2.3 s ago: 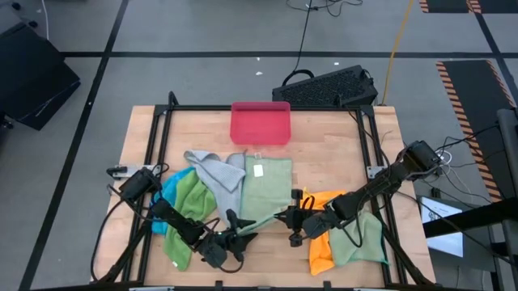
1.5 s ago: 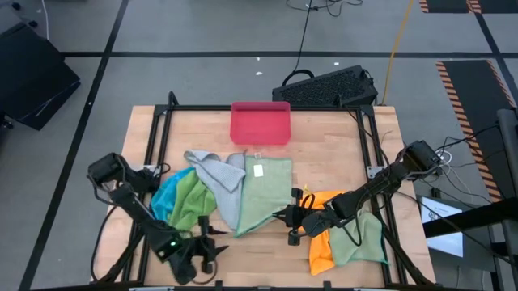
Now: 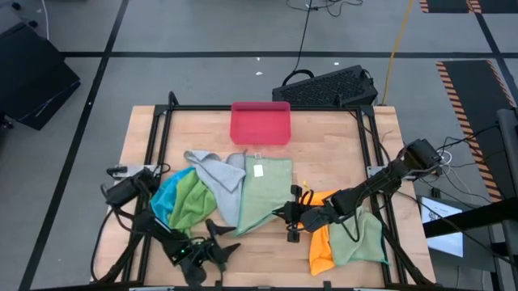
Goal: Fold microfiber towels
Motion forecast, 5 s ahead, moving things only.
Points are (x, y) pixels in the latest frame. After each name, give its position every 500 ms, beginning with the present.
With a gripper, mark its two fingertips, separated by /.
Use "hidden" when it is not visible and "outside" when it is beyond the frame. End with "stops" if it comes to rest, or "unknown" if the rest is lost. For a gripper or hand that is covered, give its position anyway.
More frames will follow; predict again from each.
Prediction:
pale green towel with white tag: (265, 192) (265, 192) (265, 194) (264, 201) (264, 208) (264, 212) (264, 209) (265, 208) (265, 206) (265, 204) (265, 202)
robot's left gripper: (237, 227)/(241, 242) (240, 225)/(242, 236) (240, 224)/(241, 232) (240, 228)/(241, 229) (242, 242)/(242, 242) (243, 250)/(243, 251) (248, 231)/(248, 232) (245, 212)/(246, 212) (238, 213)/(238, 214) (238, 208)/(238, 209) (239, 186)/(239, 187)
robot's right gripper: (272, 212)/(272, 212) (272, 208)/(272, 208) (272, 206)/(272, 205) (273, 205)/(273, 205) (279, 226)/(279, 226) (281, 241)/(281, 240) (279, 223)/(279, 223) (278, 219)/(278, 219) (286, 225)/(286, 224) (285, 221)/(285, 220) (286, 199)/(286, 199)

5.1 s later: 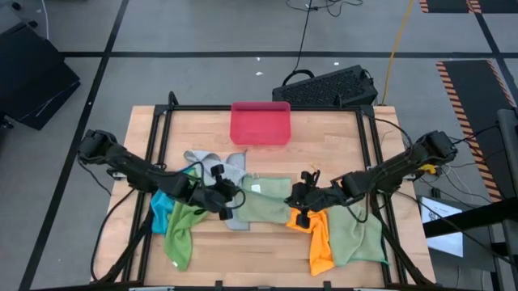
robot's left gripper: (241, 189)/(241, 190) (237, 215)/(237, 216) (240, 205)/(240, 206) (242, 194)/(242, 195) (241, 202)/(241, 202) (242, 202)/(242, 202) (245, 188)/(246, 188) (246, 179)/(246, 180) (248, 176)/(249, 178) (244, 170)/(247, 181) (247, 182)/(249, 190)
robot's right gripper: (285, 203)/(285, 203) (292, 218)/(292, 217) (288, 218)/(288, 217) (288, 202)/(288, 202) (289, 213)/(289, 213) (287, 209)/(287, 209) (288, 189)/(288, 189) (287, 180)/(289, 177) (278, 183)/(281, 178) (265, 193)/(266, 188) (265, 187)/(265, 187)

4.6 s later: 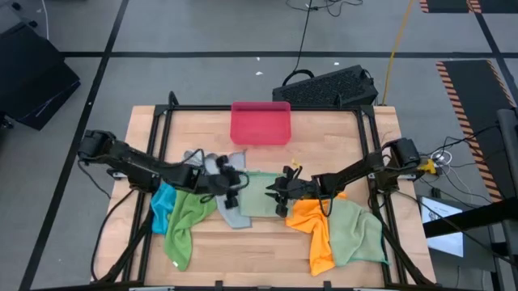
robot's left gripper: (245, 175)/(247, 186) (247, 182)/(248, 189) (250, 183)/(251, 191) (248, 188)/(248, 196) (247, 195)/(246, 204) (240, 197)/(240, 205) (242, 198)/(241, 206) (243, 196)/(243, 207) (250, 196)/(249, 211) (256, 203)/(253, 217) (257, 198)/(255, 210)
robot's right gripper: (264, 192)/(265, 188) (266, 187)/(266, 187) (269, 186)/(269, 186) (266, 184)/(266, 184) (265, 203)/(265, 203) (271, 203)/(271, 203) (270, 203)/(270, 203) (279, 202)/(279, 202) (281, 198)/(281, 198) (282, 201)/(282, 200) (283, 204)/(283, 204)

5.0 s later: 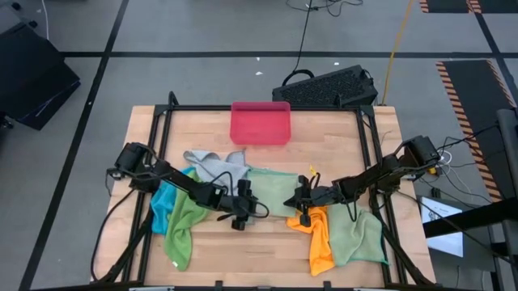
pale green towel with white tag: (272, 192) (273, 189) (274, 188) (274, 187) (274, 186) (274, 183) (274, 180) (271, 179) stops
robot's left gripper: (257, 198)/(255, 210) (257, 197)/(256, 199) (257, 195)/(257, 195) (258, 192)/(258, 193) (258, 189)/(258, 190) (258, 189)/(258, 190) (258, 188)/(259, 190) (257, 180)/(258, 190) (259, 181)/(261, 196) (258, 186)/(259, 200) (257, 186)/(257, 187)
robot's right gripper: (283, 204)/(283, 204) (283, 205)/(283, 203) (281, 203)/(283, 197) (280, 211)/(281, 200) (275, 212)/(277, 196) (278, 205)/(283, 192) (281, 196)/(282, 195) (282, 187)/(283, 186) stops

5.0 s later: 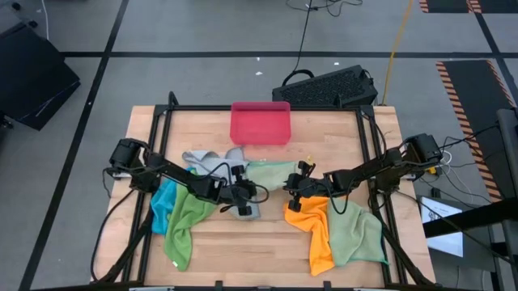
pale green towel with white tag: (271, 176) (272, 178) (274, 179) (275, 179) (275, 178) (275, 174) (274, 166) (268, 149) (267, 139) (270, 175) (270, 194)
robot's left gripper: (257, 186)/(257, 187) (258, 185)/(258, 186) (262, 187)/(262, 188) (261, 188)/(261, 188) (260, 185)/(261, 185) (260, 175)/(260, 176) (259, 169)/(259, 169) (253, 143)/(253, 143) (251, 136)/(251, 136) (250, 176)/(250, 177) (253, 206)/(253, 207)
robot's right gripper: (280, 185)/(281, 184) (282, 196)/(284, 190) (286, 206)/(288, 194) (286, 201)/(286, 200) (287, 200)/(288, 198) (286, 192)/(287, 187) (285, 178)/(285, 177) (281, 140)/(281, 139) (280, 128)/(281, 127) (281, 179)/(281, 178) (285, 208)/(285, 207)

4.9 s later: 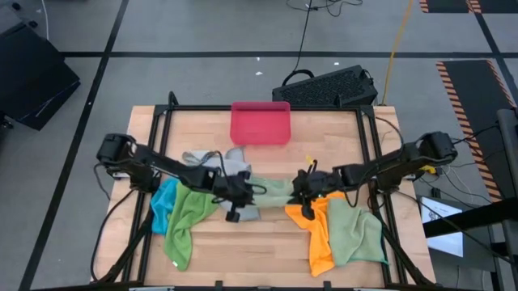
pale green towel with white tag: (270, 192) (270, 204) (270, 207) (270, 208) (270, 208) (268, 209) (264, 207) (263, 205) (263, 210) (261, 216) (259, 221)
robot's left gripper: (254, 203)/(254, 204) (249, 218)/(247, 223) (250, 220)/(247, 228) (250, 218)/(247, 230) (249, 218)/(248, 223) (247, 224)/(247, 226) (245, 213)/(245, 215) (242, 211)/(241, 213) (240, 222)/(240, 223) (235, 221)/(235, 222) (232, 224)/(232, 225)
robot's right gripper: (286, 203)/(286, 202) (286, 229)/(286, 222) (289, 225)/(289, 214) (287, 235)/(287, 223) (285, 232)/(286, 223) (284, 229)/(284, 227) (279, 222)/(279, 220) (278, 212)/(278, 211) (283, 226)/(283, 225) (279, 227)/(279, 226) (278, 229)/(278, 228)

